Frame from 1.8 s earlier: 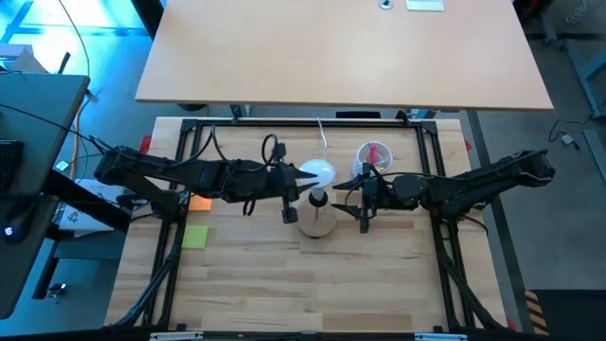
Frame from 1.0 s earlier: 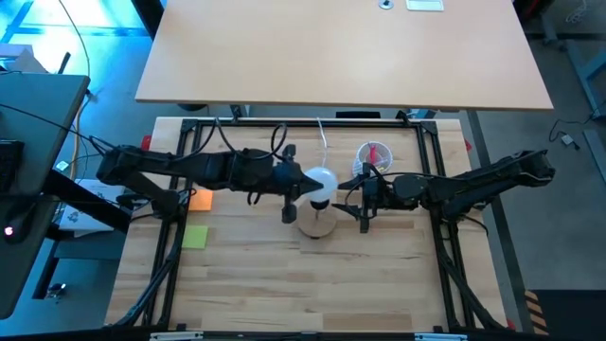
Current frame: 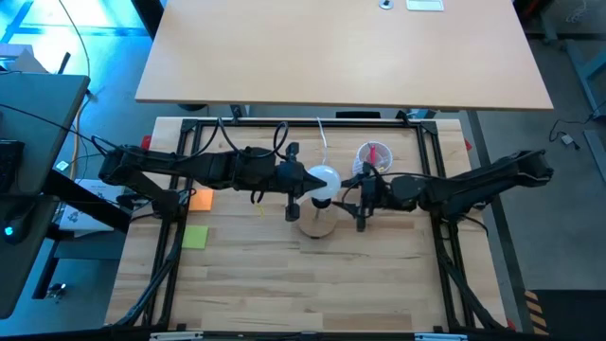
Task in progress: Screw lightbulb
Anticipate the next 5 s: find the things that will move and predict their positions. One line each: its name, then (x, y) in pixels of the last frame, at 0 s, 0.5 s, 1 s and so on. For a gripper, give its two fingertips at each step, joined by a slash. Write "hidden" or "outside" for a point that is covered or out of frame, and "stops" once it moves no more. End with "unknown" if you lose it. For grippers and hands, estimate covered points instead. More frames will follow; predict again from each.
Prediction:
white light bulb: (323, 183) (322, 183) (319, 183) (315, 185) (313, 182) (307, 181) (320, 178) (343, 180) (337, 204) (333, 204) (330, 203)
robot's left gripper: (326, 184)/(326, 184) (326, 184)/(326, 184) (326, 184)/(326, 184) (317, 176)/(317, 176) (309, 173)/(309, 173) (292, 178)/(292, 178) (279, 174)/(279, 174) (312, 203)/(312, 204) (338, 198)/(339, 217) (345, 198)/(347, 215) (342, 209)/(343, 216)
robot's right gripper: (331, 199)/(333, 184) (325, 199)/(326, 184) (315, 197)/(314, 186) (314, 197)/(314, 187) (312, 195)/(311, 186) (312, 194)/(311, 184) (319, 178)/(321, 169) (346, 196)/(343, 186) (338, 212)/(336, 201) (336, 213)/(333, 202) (332, 213)/(329, 202)

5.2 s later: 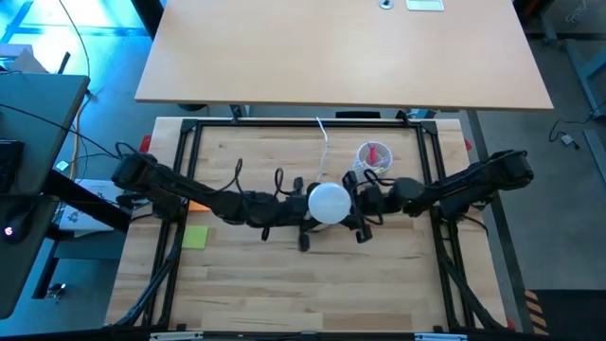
white light bulb: (329, 203) (325, 202) (324, 203) (324, 194) (323, 176) (321, 175) (320, 175) (321, 186) (324, 198) stops
wooden lamp base with black socket: (315, 210) (315, 210) (315, 210) (315, 210) (315, 210) (315, 210) (317, 210) (319, 219) (317, 228) (314, 231) (313, 232)
robot's left gripper: (334, 207)/(335, 215) (326, 207)/(327, 214) (323, 210)/(324, 217) (322, 210)/(323, 216) (291, 198)/(298, 213) (305, 190)/(312, 204) (319, 185)/(325, 195) (330, 208)/(331, 218) (321, 215)/(320, 224) stops
robot's right gripper: (326, 216)/(323, 201) (312, 217)/(309, 201) (314, 216)/(311, 199) (314, 212)/(313, 200) (313, 188)/(311, 177) (313, 190)/(311, 180) (313, 189)/(310, 179) (317, 204)/(312, 195) (322, 211)/(315, 201) (313, 217)/(305, 209) (314, 214)/(307, 206)

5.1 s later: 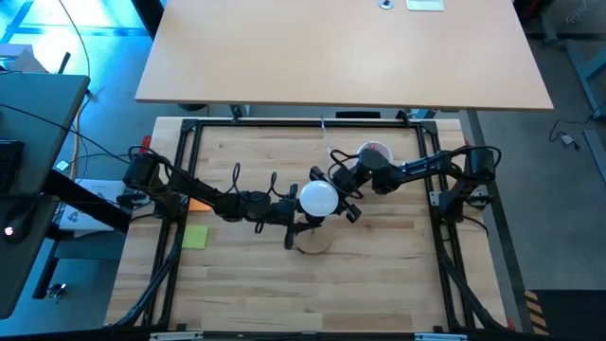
white light bulb: (319, 199) (315, 201) (316, 199) (314, 196) (310, 191) (310, 185) (309, 188) (310, 196) (312, 206) (312, 210) (307, 197)
wooden lamp base with black socket: (313, 232) (313, 232) (312, 229) (310, 227) (308, 223) (308, 219) (307, 219) (307, 220) (311, 229) stops
robot's left gripper: (321, 217)/(320, 227) (320, 218)/(320, 227) (317, 212)/(318, 222) (315, 206)/(316, 215) (313, 202)/(315, 211) (311, 198)/(315, 206) (308, 200)/(314, 217) (311, 205)/(314, 215) (314, 215)/(314, 225) (313, 221)/(313, 230) (309, 207)/(312, 221)
robot's right gripper: (314, 215)/(306, 207) (310, 218)/(304, 210) (307, 214)/(304, 205) (305, 208)/(304, 199) (299, 203)/(300, 194) (299, 197)/(300, 188) (299, 201)/(299, 192) (300, 208)/(298, 198) (303, 218)/(299, 208) (302, 220)/(298, 210) (299, 210)/(296, 200)

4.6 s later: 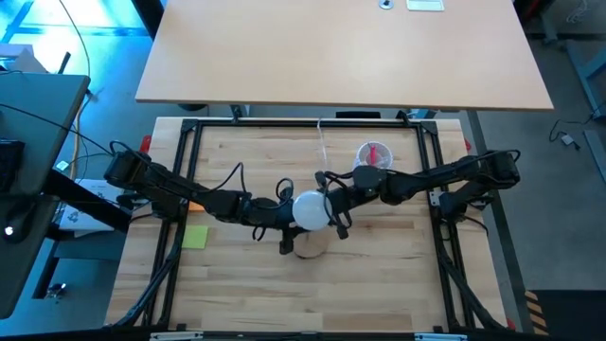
white light bulb: (312, 210) (306, 194) (304, 185) (307, 188) (310, 192) (311, 192) (311, 191) stops
wooden lamp base with black socket: (309, 236) (307, 229) (306, 225) (306, 225) (306, 225) (306, 225) (307, 225) (307, 224) (307, 223) (309, 222) (311, 220)
robot's left gripper: (312, 219)/(312, 229) (309, 207)/(311, 221) (304, 209)/(306, 222) (302, 208)/(305, 220) (299, 208)/(302, 220) (286, 200)/(290, 212) (303, 184)/(304, 186) (303, 196)/(303, 196) (303, 199)/(303, 199) (302, 192)/(302, 192) (303, 190)/(303, 190)
robot's right gripper: (301, 217)/(298, 208) (298, 206)/(296, 197) (296, 196)/(296, 187) (297, 204)/(296, 195) (300, 206)/(300, 197) (301, 206)/(301, 197) (301, 204)/(301, 195) (302, 207)/(302, 196) (308, 204)/(308, 190) (320, 191)/(322, 177) (327, 180)/(331, 167)

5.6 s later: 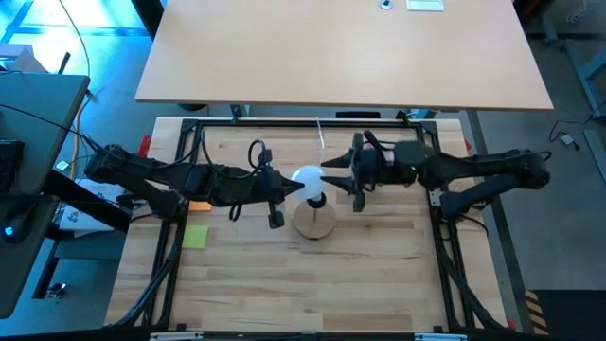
wooden lamp base with black socket: (314, 218) (314, 218) (314, 218) (315, 218) (315, 218) (315, 218) (315, 218) (313, 214) (311, 208) (308, 209) (305, 210)
robot's left gripper: (304, 183)/(304, 183) (304, 181)/(304, 181) (306, 181)/(306, 181) (294, 180)/(294, 180) (300, 197)/(301, 198) (313, 189)/(315, 206) (327, 187)/(330, 200) (325, 188)/(327, 197) (324, 182)/(326, 192) (318, 183)/(320, 192) (318, 178)/(321, 187)
robot's right gripper: (322, 177)/(322, 166) (312, 179)/(312, 171) (319, 189)/(319, 183) (322, 186)/(322, 180) (324, 186)/(324, 180) (323, 186)/(323, 180) (323, 185)/(323, 180) (322, 187)/(322, 180) (341, 184)/(341, 171) (339, 207)/(339, 196) (320, 212)/(321, 203)

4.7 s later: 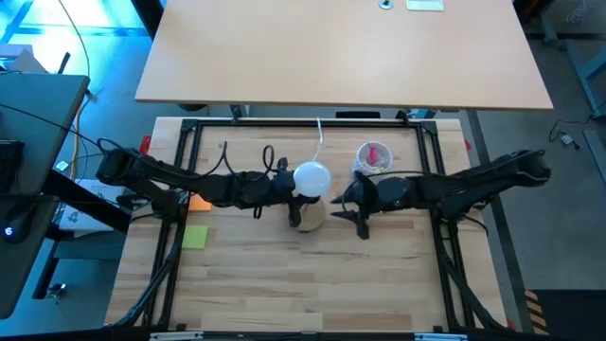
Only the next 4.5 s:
white light bulb: (312, 179) (308, 176) (305, 173) (303, 173) (307, 172) (311, 172) (310, 172) (309, 170) (307, 170) (304, 169)
robot's left gripper: (318, 181)/(321, 190) (316, 179)/(319, 188) (308, 176)/(311, 185) (306, 175)/(310, 183) (304, 175)/(309, 185) (304, 177)/(309, 188) (303, 176)/(308, 186) (300, 178)/(304, 186) (296, 178)/(299, 186) (301, 176)/(304, 184)
robot's right gripper: (331, 213)/(331, 202) (315, 213)/(316, 204) stops

